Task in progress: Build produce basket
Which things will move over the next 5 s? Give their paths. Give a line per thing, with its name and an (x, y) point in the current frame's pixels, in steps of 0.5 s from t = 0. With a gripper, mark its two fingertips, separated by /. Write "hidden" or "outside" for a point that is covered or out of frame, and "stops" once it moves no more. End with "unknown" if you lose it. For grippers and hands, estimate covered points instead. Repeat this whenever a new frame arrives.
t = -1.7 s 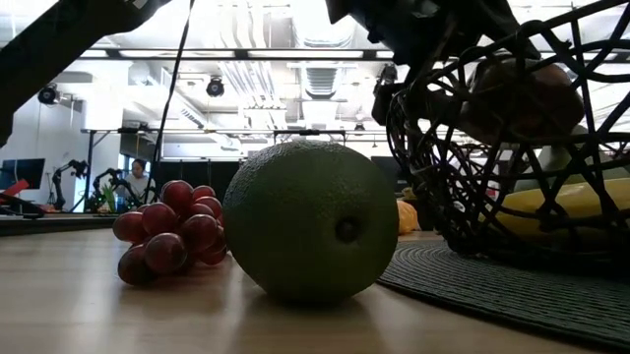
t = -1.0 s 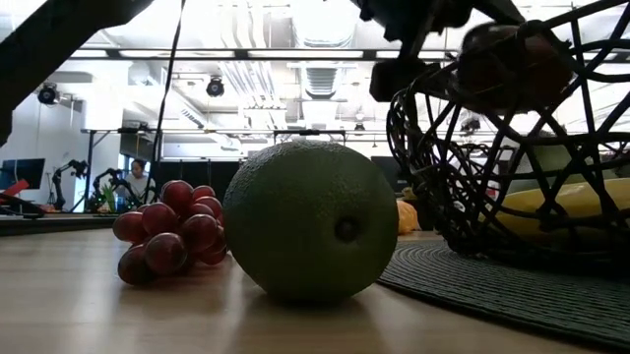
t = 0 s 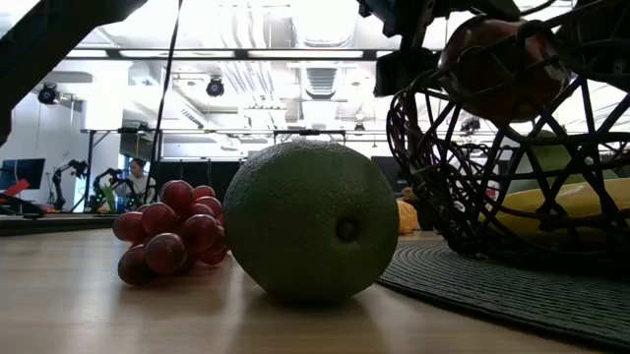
red apple: (505, 71) (492, 81) (474, 94) (464, 131) (471, 172) stops
robot's left gripper: (463, 90)/(492, 28) (451, 102)/(478, 47) (453, 100)/(479, 48) (439, 130)/(465, 90) (449, 111)/(474, 68) (324, 41)/(345, 20) (220, 97)/(249, 66) (181, 119)/(199, 93) (194, 111)/(207, 81) (201, 107)/(212, 76) (205, 108)/(218, 78)
robot's right gripper: (521, 109)/(521, 109) (508, 83)/(508, 83) (499, 113)/(499, 113) (495, 81)/(495, 81) (493, 108)/(493, 108) (474, 44)/(474, 44) (364, 90)/(366, 96) (327, 175)/(338, 176) (319, 188)/(324, 187) (328, 119)/(328, 119) (505, 47)/(505, 48)

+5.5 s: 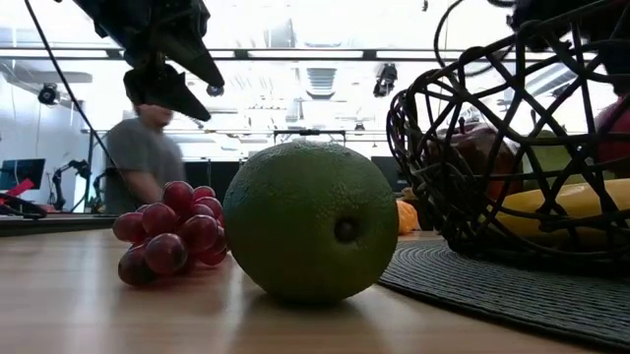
red pomegranate: (624, 144) (620, 175) (611, 177) (602, 177) stops
orange fruit: (400, 217) (400, 217) (400, 217) (400, 217) (400, 217) (399, 217) (392, 198) (405, 117) (570, 87) hidden hidden
robot's left gripper: (209, 111)/(221, 82) (213, 106)/(225, 75) (214, 105)/(227, 73) (223, 94)/(234, 55) (224, 93)/(233, 55) (219, 97)/(227, 61) (215, 97)/(222, 62) (214, 98)/(222, 62) (220, 92)/(228, 53) (224, 87)/(233, 46) (225, 86)/(233, 46)
robot's right gripper: (609, 132)/(610, 132) (588, 165)/(589, 165) (572, 140)/(584, 147) (438, 87)/(453, 98) (380, 177)/(405, 184) (370, 216)/(403, 214) (374, 227)/(392, 223) (389, 105)/(397, 111) outside outside outside

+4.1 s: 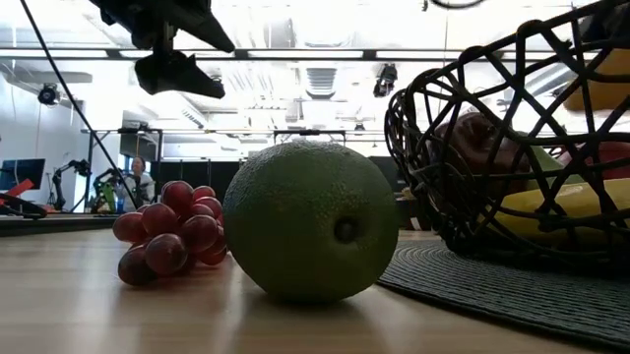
red grape bunch: (172, 233) (172, 233) (172, 233) (172, 233) (172, 233) (172, 233) (172, 233) (196, 215) (320, 118) (444, 20) (521, 42)
robot's left gripper: (223, 88)/(231, 49) (224, 87)/(233, 46) (225, 86)/(233, 46) (224, 86)/(232, 46) (191, 107)/(201, 64) (184, 164)/(209, 109) (199, 218)/(221, 191) (227, 179)/(228, 177) outside outside outside
robot's right gripper: outside outside outside/(628, 179) (568, 70)/(549, 90) (319, 3)/(332, 25) outside outside outside outside outside outside

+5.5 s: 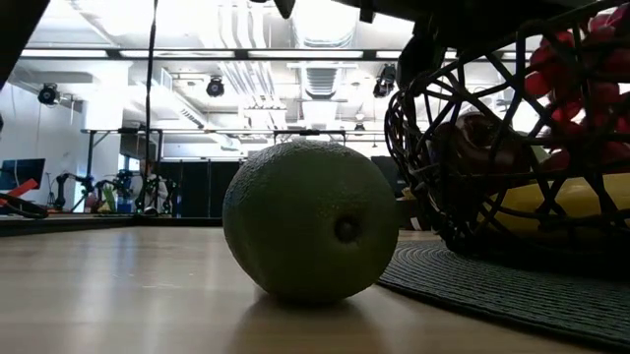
red grape bunch: (587, 93) (583, 135) (618, 141) stops
green grape bunch: hidden hidden hidden hidden hidden hidden hidden (44, 167) (256, 119) (468, 70) (589, 51)
robot's left gripper: (570, 8)/(570, 8) (531, 54)/(542, 45) outside (237, 66)/(240, 44) outside outside outside (20, 148)/(20, 147) outside outside outside

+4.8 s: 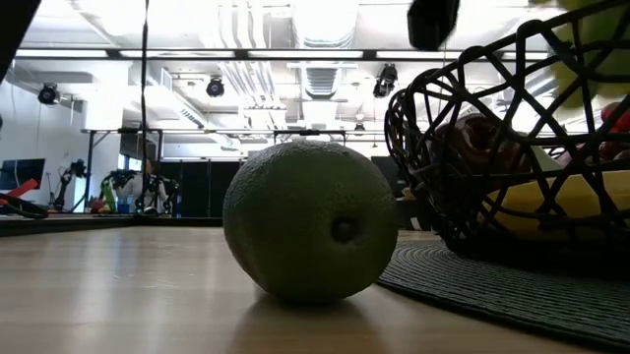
green grape bunch: (596, 41) (580, 64) (565, 88) (555, 109) (562, 121) (564, 124) (565, 126) stops
robot's left gripper: outside outside outside (517, 61)/(517, 60) (515, 48)/(537, 18) (430, 0)/outside outside outside outside outside (275, 102)/(289, 62)
robot's right gripper: outside outside outside outside outside outside outside/(589, 10) (551, 138)/(551, 138) (555, 137)/(555, 137) outside outside

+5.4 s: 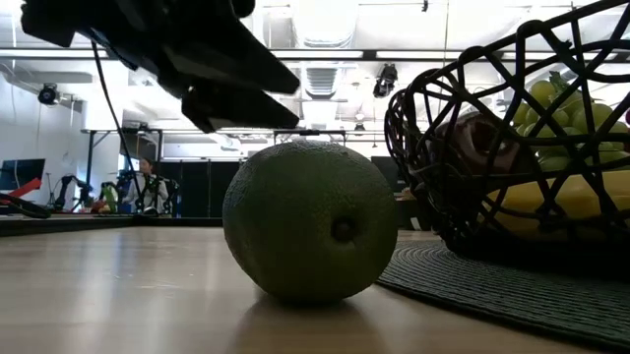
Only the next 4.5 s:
robot's left gripper: (294, 117)/(293, 87) (295, 214)/(307, 200) (314, 221)/(330, 211) (299, 42)/(303, 1) outside outside outside outside outside outside

